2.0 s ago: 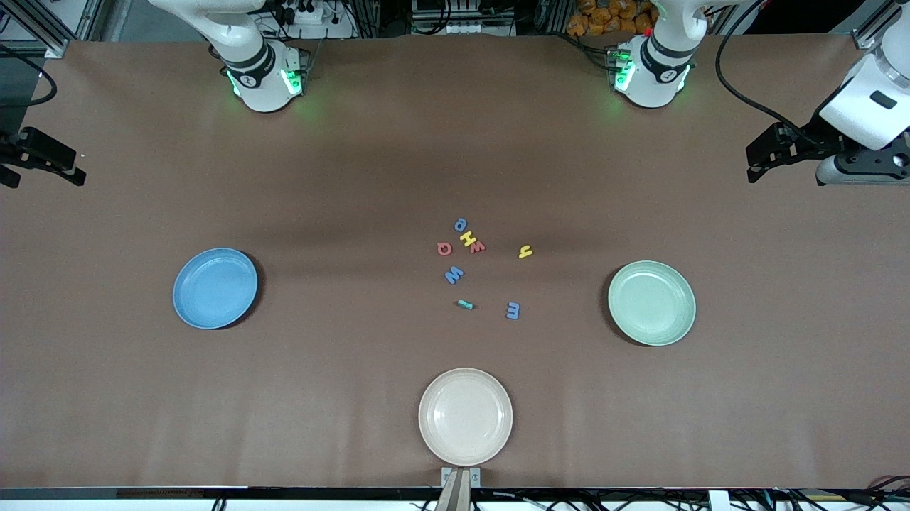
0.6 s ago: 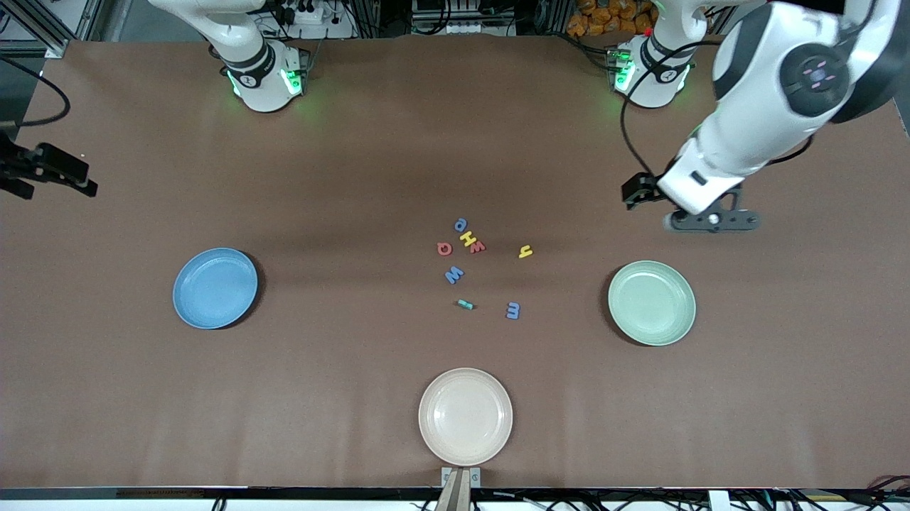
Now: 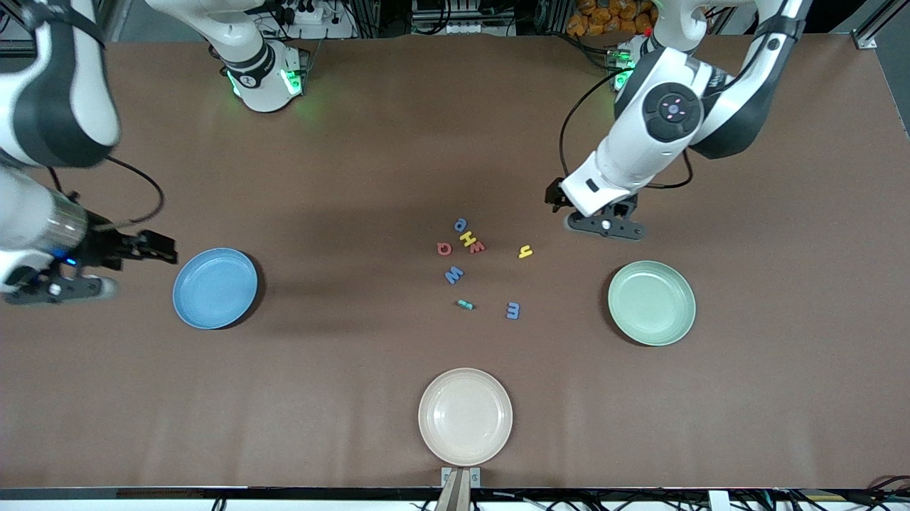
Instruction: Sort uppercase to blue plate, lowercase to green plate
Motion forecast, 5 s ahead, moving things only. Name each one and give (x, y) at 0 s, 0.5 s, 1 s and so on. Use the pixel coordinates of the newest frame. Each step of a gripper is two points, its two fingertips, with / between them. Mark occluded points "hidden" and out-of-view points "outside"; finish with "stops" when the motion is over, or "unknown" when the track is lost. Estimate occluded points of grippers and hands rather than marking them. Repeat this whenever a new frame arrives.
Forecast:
robot's left gripper: (555, 209)/(598, 217) (548, 211)/(589, 224) (541, 217)/(577, 241) (534, 219)/(562, 251) (505, 227)/(525, 259) (513, 234)/(529, 263) (518, 236)/(533, 263) (519, 241)/(530, 263) (520, 244)/(530, 263) (525, 251)/(530, 261) (541, 264)/(546, 273)
robot's right gripper: (124, 265)/(175, 259) (215, 295)/(261, 284) (267, 315)/(309, 301) (276, 321)/(317, 307) (278, 322)/(319, 308) (288, 323)/(328, 309) (298, 325)/(338, 310) (364, 334)/(399, 310) (404, 334)/(434, 308) (406, 338)/(437, 312) (399, 342)/(430, 317)

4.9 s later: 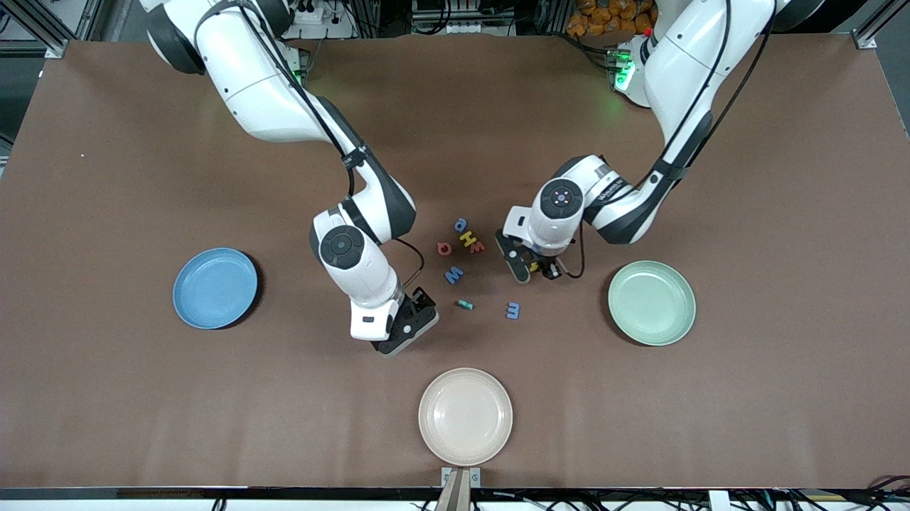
yellow lowercase letter h: (535, 265) hidden hidden hidden hidden hidden hidden hidden hidden (651, 304) (651, 304)
robot's left gripper: (535, 260)/(540, 268) (584, 282)/(591, 290) (629, 295)/(638, 302) (650, 298)/(660, 304) (656, 298)/(666, 304) (659, 297)/(669, 303) (655, 295)/(672, 305) (638, 294)/(676, 312) (601, 291)/(640, 307) (548, 281)/(587, 298) (502, 279)/(540, 293)
robot's right gripper: (394, 345)/(426, 320) (427, 327)/(456, 301) (435, 321)/(462, 295) (446, 318)/(472, 292) (451, 318)/(476, 292) (462, 311)/(469, 304) (465, 309)/(468, 307) (425, 307)/(429, 305) (357, 304)/(361, 302) (259, 295)/(263, 294) (205, 283)/(209, 282)

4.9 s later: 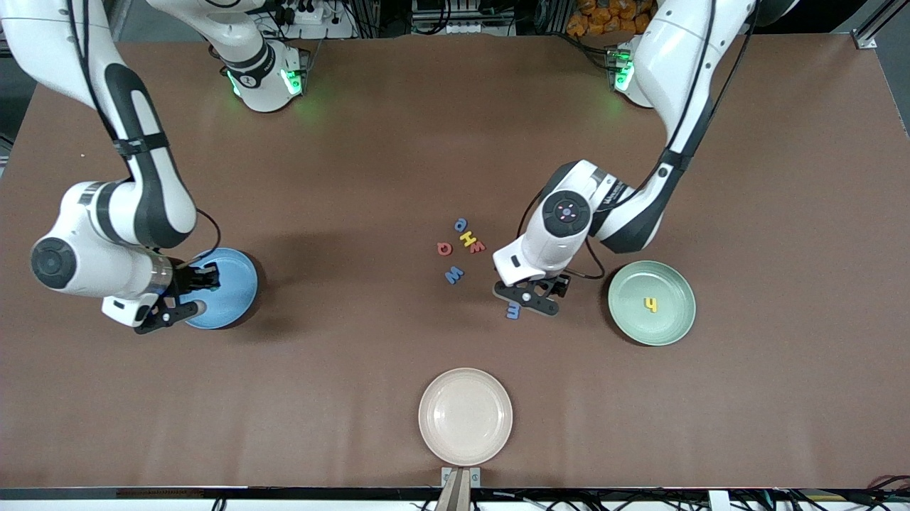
robot's left gripper: (508, 278)/(545, 292) (493, 293)/(529, 305) (495, 300)/(531, 312) (497, 300)/(530, 310) (499, 301)/(526, 309) (506, 308)/(530, 315) (505, 307)/(528, 314) (513, 312)/(524, 315) (540, 328)/(551, 330) (613, 326)/(625, 331) (659, 307)/(669, 312)
robot's right gripper: (214, 285)/(218, 283) (186, 283)/(208, 274) (193, 287)/(227, 271) (230, 283)/(267, 271) (270, 278)/(308, 270) (301, 275)/(340, 270) (327, 278)/(366, 268) (383, 279)/(419, 265) (406, 284)/(441, 269) (432, 285)/(464, 268) (433, 286)/(463, 266)

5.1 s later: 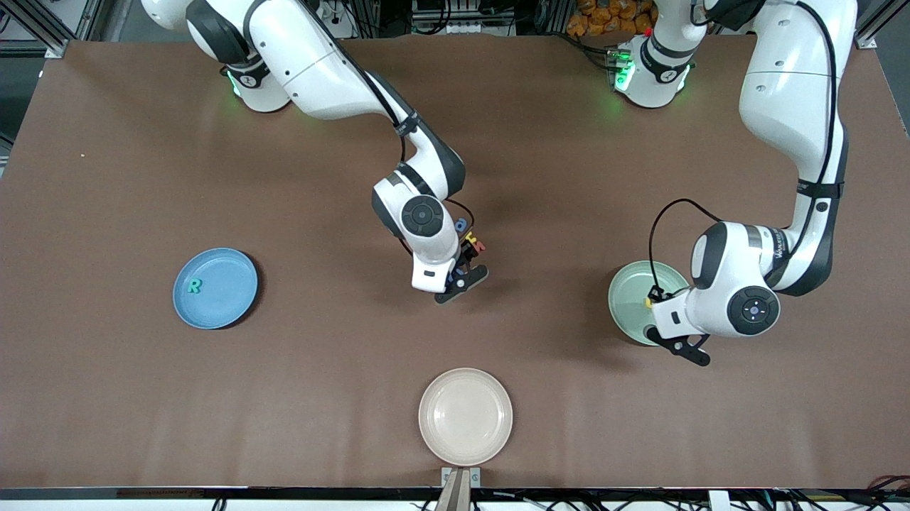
robot's left gripper: (659, 304)/(670, 309) (665, 298)/(679, 304) (661, 300)/(692, 315) (669, 298)/(701, 313) (636, 288)/(668, 302) (617, 272)/(647, 285) (547, 251)/(575, 261) (496, 244)/(520, 259) (484, 236)/(500, 254) (484, 236)/(496, 255) (481, 236)/(488, 256)
robot's right gripper: (434, 284)/(464, 265) (435, 282)/(464, 262) (436, 281)/(465, 261) (441, 282)/(460, 268) (441, 285)/(454, 276) (397, 308)/(411, 300) (313, 313)/(331, 308) (222, 316)/(240, 311) (206, 301)/(227, 294) (203, 301)/(240, 287) (212, 303)/(248, 289)

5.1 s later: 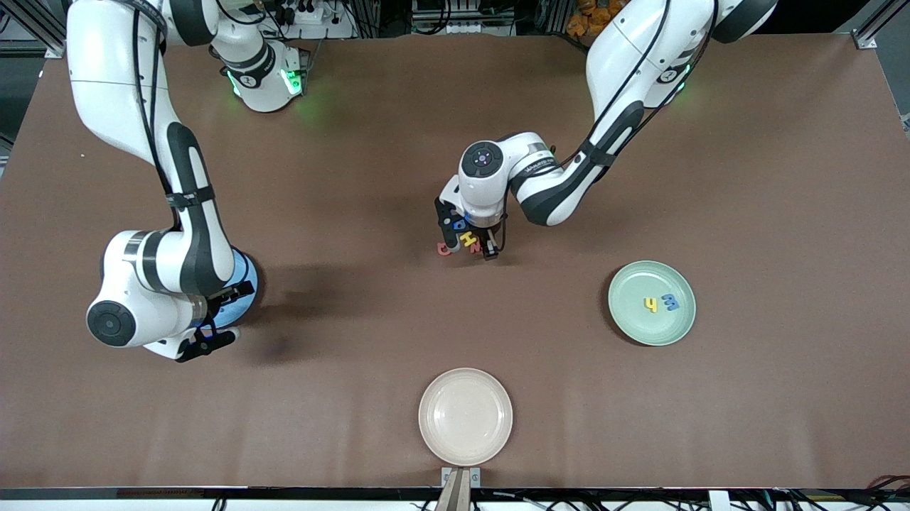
red lowercase letter w: (476, 247) (476, 247) (476, 247) (476, 247) (476, 247) (476, 247) (481, 252) (490, 261) (500, 270) (568, 289) hidden
robot's left gripper: (480, 234)/(486, 254) (475, 233)/(478, 253) (477, 236)/(478, 255) (479, 237)/(478, 256) (480, 240)/(478, 257) (478, 241)/(476, 257) (477, 241)/(476, 256) (476, 244)/(475, 254) (499, 263)/(499, 273) (561, 278)/(566, 289) (653, 296)/(662, 306)
robot's right gripper: (212, 304)/(248, 290) (217, 308)/(252, 294) (223, 310)/(258, 296) (223, 310)/(259, 296) (229, 309)/(264, 296) (231, 309)/(267, 296) (238, 308)/(274, 295) (244, 307)/(280, 296) (256, 306)/(292, 296) (303, 297)/(340, 290) (374, 279)/(411, 270)

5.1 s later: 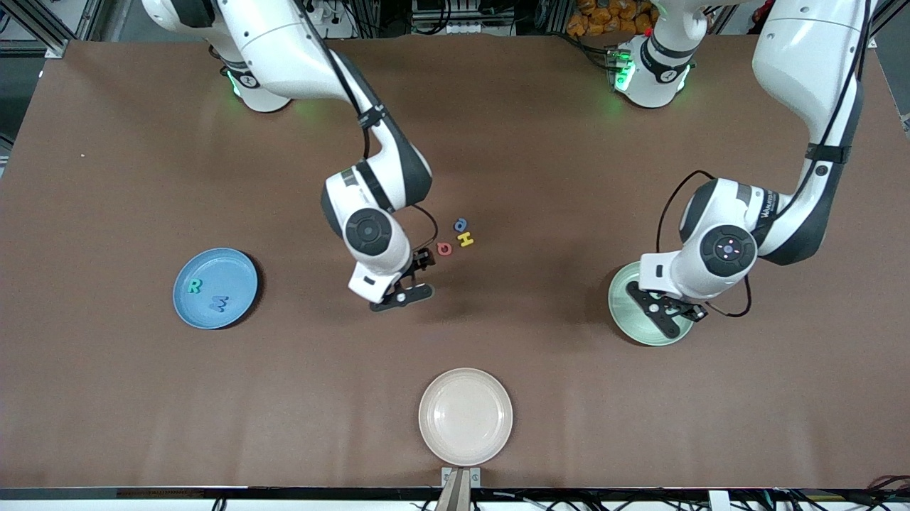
robot's left gripper: (661, 295)/(670, 305) (670, 288)/(680, 296) (656, 284)/(674, 299) (657, 292)/(690, 318) (659, 297)/(693, 324) stops
robot's right gripper: (383, 278)/(420, 267) (419, 264)/(451, 248) (440, 244)/(474, 232) (458, 233)/(492, 222) (456, 242)/(489, 230) (455, 243)/(488, 232) (449, 258)/(483, 245) (450, 264)/(478, 243) (450, 264)/(477, 241) (450, 262)/(476, 240) (463, 254)/(475, 243)

